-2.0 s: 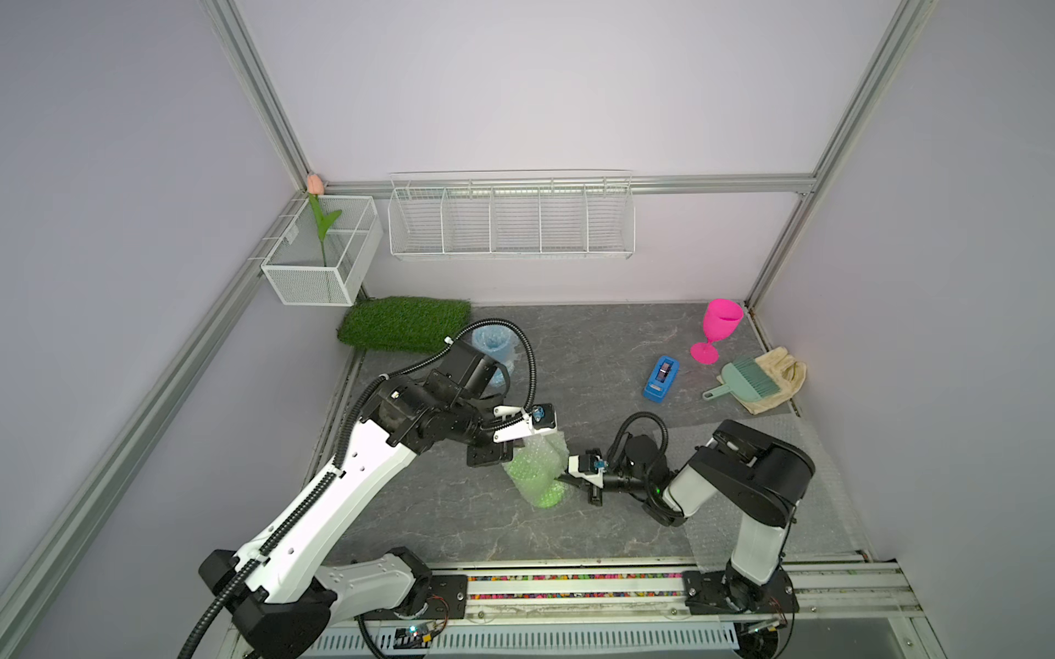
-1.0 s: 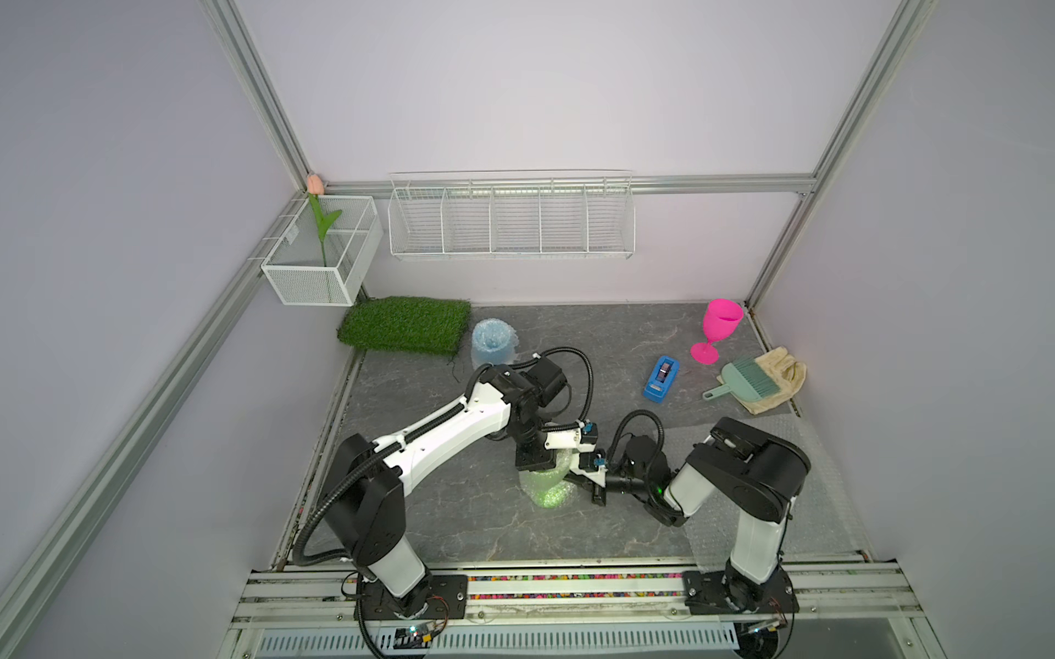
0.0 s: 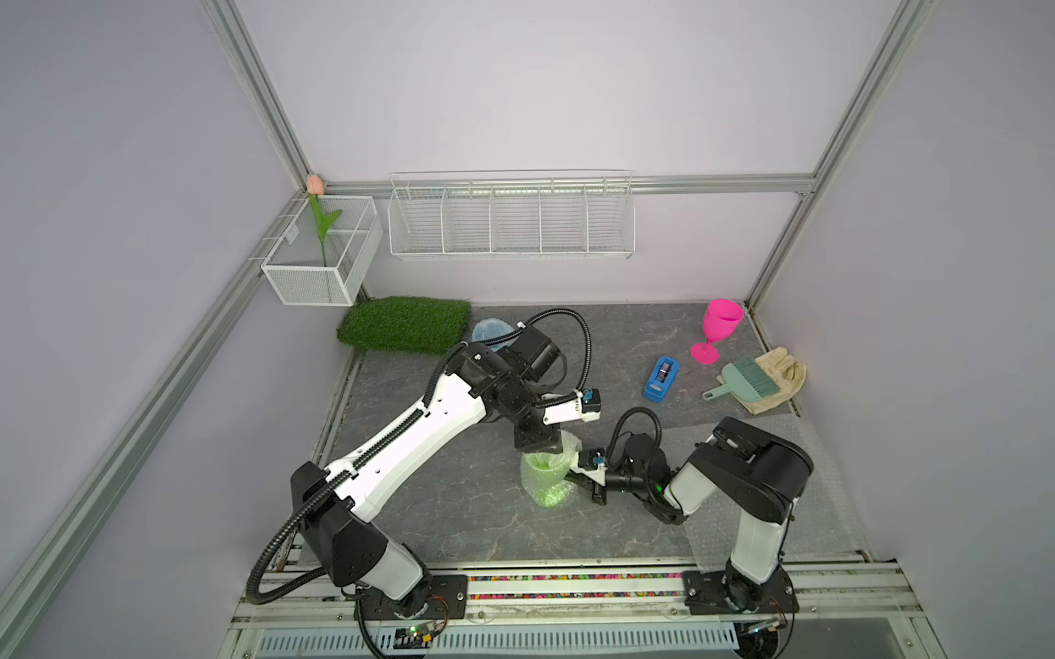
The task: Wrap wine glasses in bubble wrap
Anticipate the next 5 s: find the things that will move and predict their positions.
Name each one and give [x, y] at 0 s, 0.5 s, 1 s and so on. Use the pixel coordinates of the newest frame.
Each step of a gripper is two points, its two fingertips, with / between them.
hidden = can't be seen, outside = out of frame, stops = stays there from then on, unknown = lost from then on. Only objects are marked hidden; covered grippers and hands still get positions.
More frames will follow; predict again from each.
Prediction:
green glass in bubble wrap: [549, 468] [549, 470] [547, 469] [547, 468] [547, 467] [547, 466] [546, 415] [543, 360] [548, 357] stops
robot's left gripper: [558, 430]/[560, 452] [555, 461]/[555, 462] [558, 470]/[558, 472] [552, 437]/[558, 453] [518, 420]/[534, 427] [525, 447]/[530, 448] [525, 401]/[527, 401] [522, 330]/[524, 330] [527, 337]/[536, 339] [518, 311]/[540, 315] [494, 316]/[518, 321]
robot's right gripper: [558, 474]/[558, 473] [558, 475]/[558, 473] [557, 476]/[558, 474] [557, 474]/[557, 473] [557, 474]/[557, 472] [556, 472]/[556, 471] [569, 466]/[573, 449] [583, 475]/[587, 461] [584, 482]/[588, 468] [587, 457]/[598, 437] [629, 412]/[647, 409]

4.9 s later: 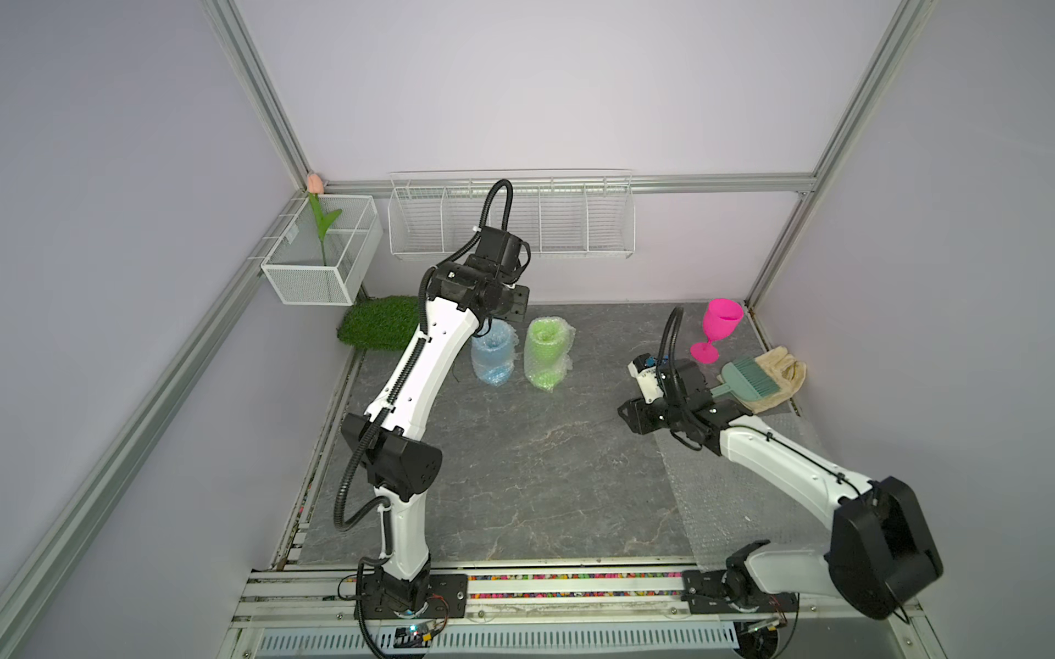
clear bubble wrap sheet: [752, 486] [750, 486] [749, 486] [703, 481] [646, 475] [600, 470] stops
robot's left gripper: [499, 303]/[523, 307] [466, 352]/[492, 358] [466, 358]/[491, 366] [468, 357]/[492, 365] [473, 357]/[498, 365] [481, 357]/[505, 365] [480, 358]/[501, 363] [472, 382]/[494, 386] [458, 387]/[481, 393] stops
robot's right gripper: [619, 412]/[636, 406] [659, 460]/[682, 462] [678, 498]/[687, 500] [636, 470]/[640, 471] [546, 467]/[549, 467] [516, 463]/[528, 464] [526, 440]/[557, 438] [587, 404]/[620, 401] [665, 368]/[699, 372] [721, 344]/[753, 354] [711, 334]/[739, 341]

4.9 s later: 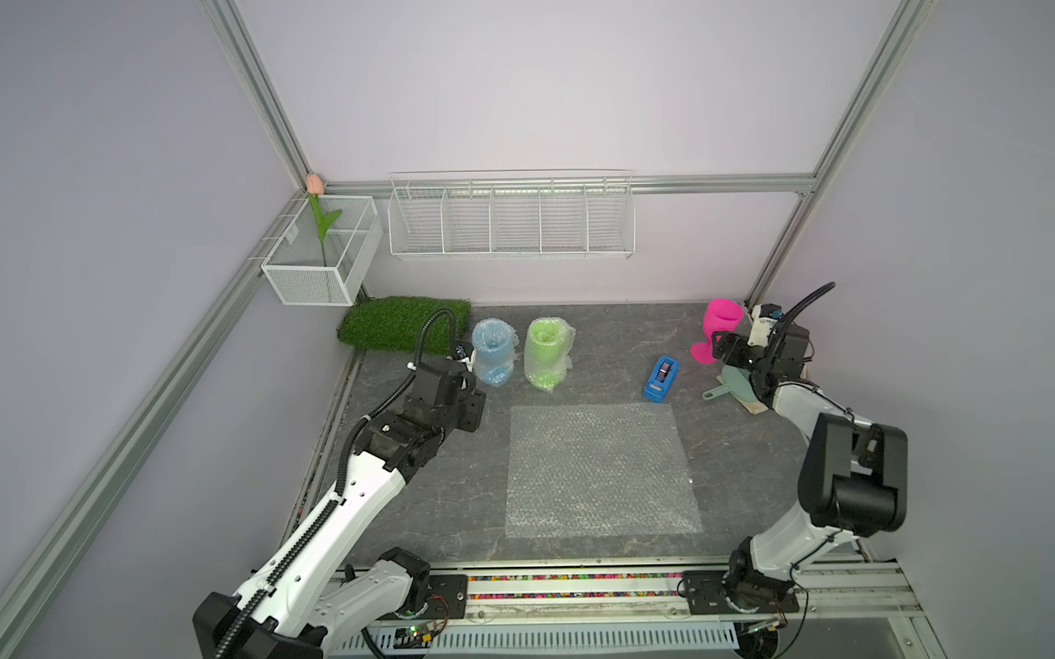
pink wine glass: [717, 329] [717, 329] [716, 327] [714, 325] [712, 324] [711, 321] [715, 311] [709, 302] [639, 366] [570, 443] [544, 469]
robot's left gripper: [452, 388]/[480, 395] [452, 388]/[480, 395] [455, 389]/[482, 396] [456, 390]/[484, 398] [458, 391]/[485, 399] [458, 392]/[485, 400] [458, 392]/[485, 400] [458, 391]/[485, 399] [462, 394]/[488, 399] [472, 442]/[495, 441] [500, 465]/[516, 461]
robot's right gripper: [714, 334]/[743, 341] [706, 334]/[735, 338] [707, 319]/[736, 320] [702, 320]/[731, 318] [700, 320]/[729, 317] [698, 319]/[726, 316] [701, 315]/[726, 312] [697, 295]/[724, 292] [633, 348]/[652, 353] [556, 430]/[576, 437] [523, 458]/[546, 465]

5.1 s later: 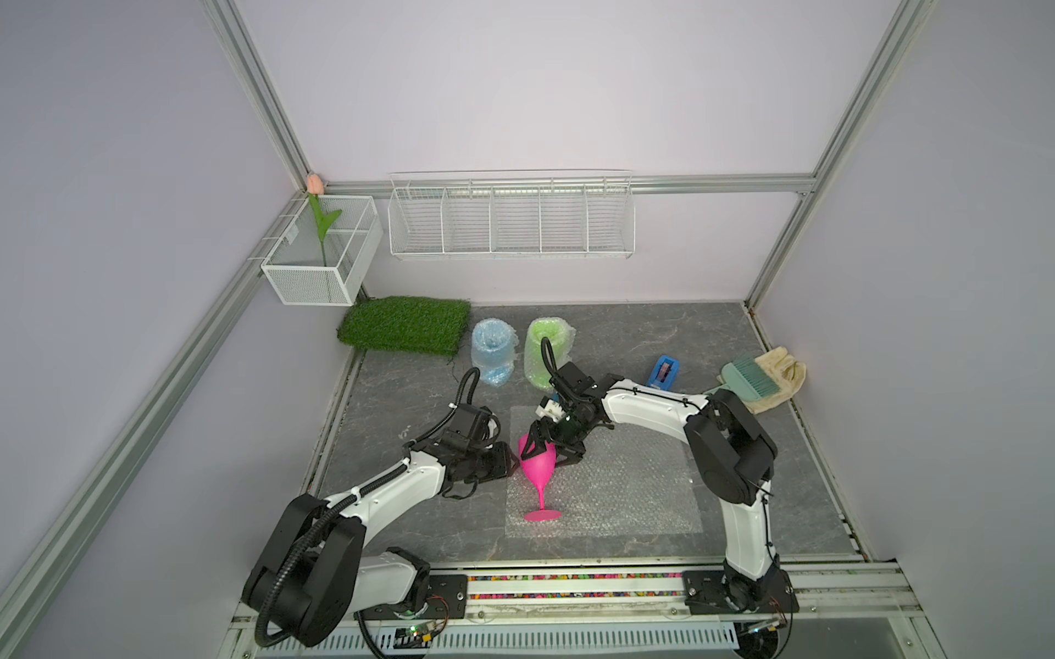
pink wine glass: [539, 473] [543, 474] [545, 475] [545, 475] [545, 472] [550, 469] [559, 468] [564, 468] stops
robot's left gripper: [503, 468]/[518, 464] [512, 471]/[519, 470] [515, 472]/[516, 472] [512, 474]/[513, 474] [517, 459]/[518, 459] [544, 451]/[545, 451] [573, 449]/[574, 449] [579, 450]/[580, 450] [580, 452]/[581, 451] [556, 438]/[578, 438] [543, 442]/[583, 443]
robot's right gripper: [523, 459]/[547, 466] [522, 462]/[554, 469] [529, 454]/[560, 460] [536, 450]/[569, 455] [568, 458]/[585, 460] [566, 465]/[580, 467] [584, 460]/[596, 464] [581, 434]/[592, 441] [576, 439]/[581, 441] [583, 440]/[583, 441] [592, 444]/[593, 445]

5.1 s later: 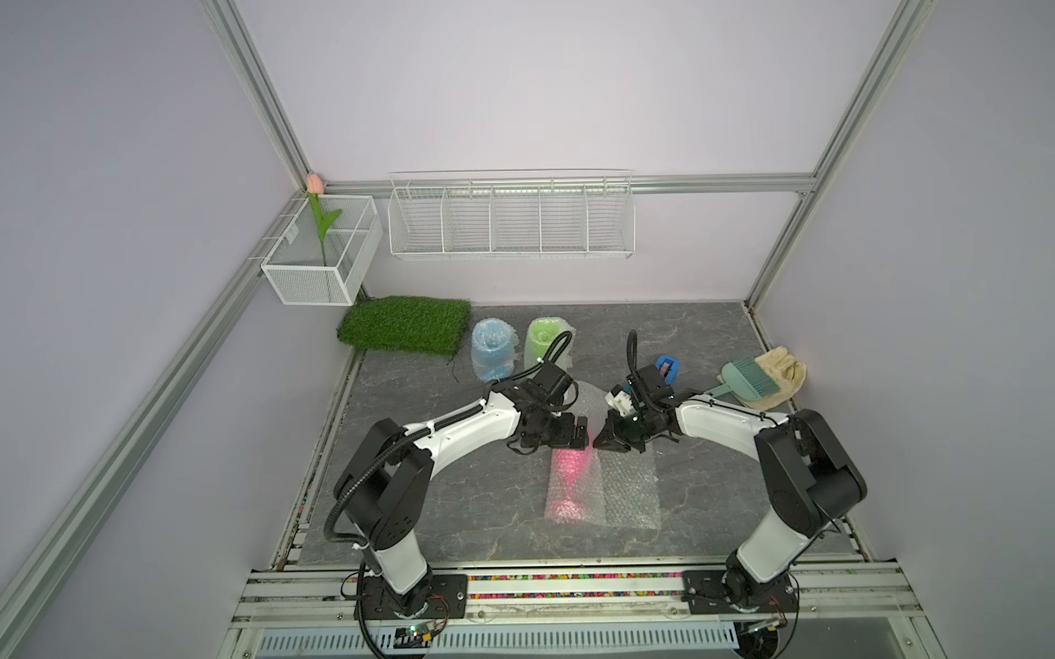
pink wine glass: [570, 470] [574, 470] [575, 468] [558, 464] stops
clear bubble wrap sheet: [603, 458] [598, 456] [598, 456] [588, 449] [584, 446] [580, 447] [578, 446] [577, 442] [576, 448] stops
robot's left gripper: [547, 442]/[587, 443] [557, 447]/[595, 449] [568, 446]/[596, 447] [551, 444]/[571, 437] stops
robot's right gripper: [594, 445]/[594, 446] [604, 450]/[605, 450] [604, 447]/[617, 453] [593, 466]/[606, 470] [571, 492]/[575, 493] [585, 486]/[588, 486] [577, 454]/[580, 455] [563, 430]/[565, 432] [562, 407]/[563, 409] [588, 423]/[596, 427] [597, 458]/[612, 465]

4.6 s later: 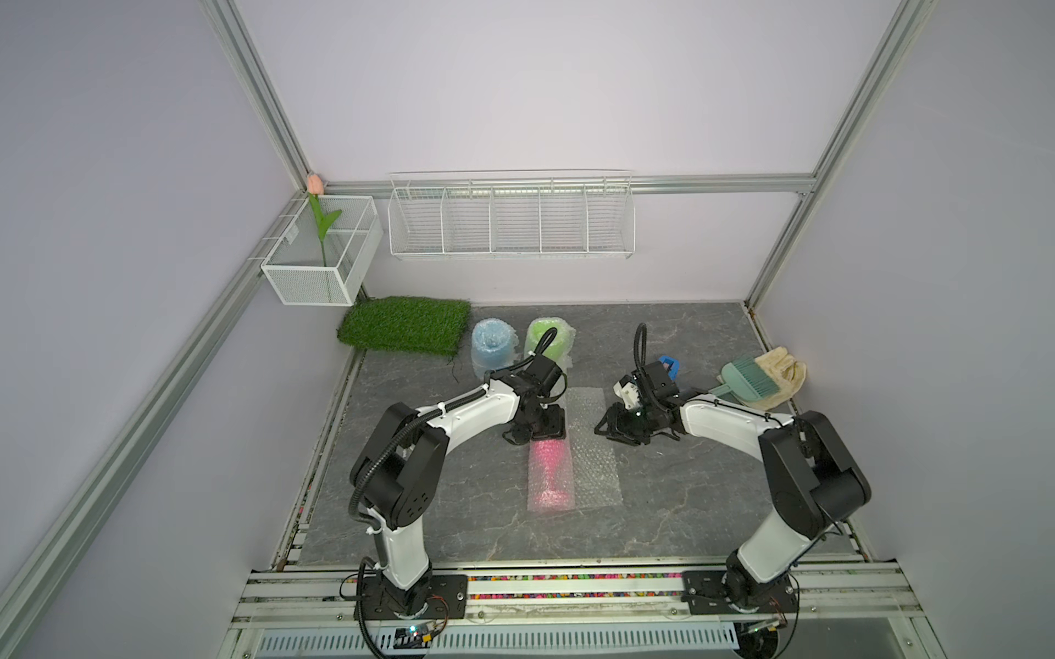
pink wine glass: [551, 461] [552, 462] [554, 462] [556, 463] [556, 463] [556, 463] [556, 463] [555, 464] [554, 466] [555, 476] [563, 490]
clear bubble wrap sheet: [572, 450] [574, 450] [575, 451] [577, 451] [569, 451] [562, 450] [560, 450] [558, 449] [553, 450] [543, 464] [545, 481]
robot's left gripper: [536, 438]/[563, 435] [537, 439]/[564, 436] [537, 438]/[563, 436] [538, 442]/[565, 440] [540, 443]/[566, 440] [540, 443]/[567, 439] [540, 442]/[567, 439] [539, 439]/[566, 435] [528, 441]/[567, 435] [502, 433]/[544, 426] [477, 461]/[514, 455]
robot's right gripper: [595, 431]/[607, 436] [595, 463]/[607, 471] [601, 475]/[603, 476] [611, 473]/[612, 474] [583, 467]/[584, 468] [558, 477]/[564, 477] [544, 478]/[563, 476] [544, 479]/[559, 475] [558, 478]/[560, 478] [580, 492]/[581, 491] [591, 502]/[591, 501]

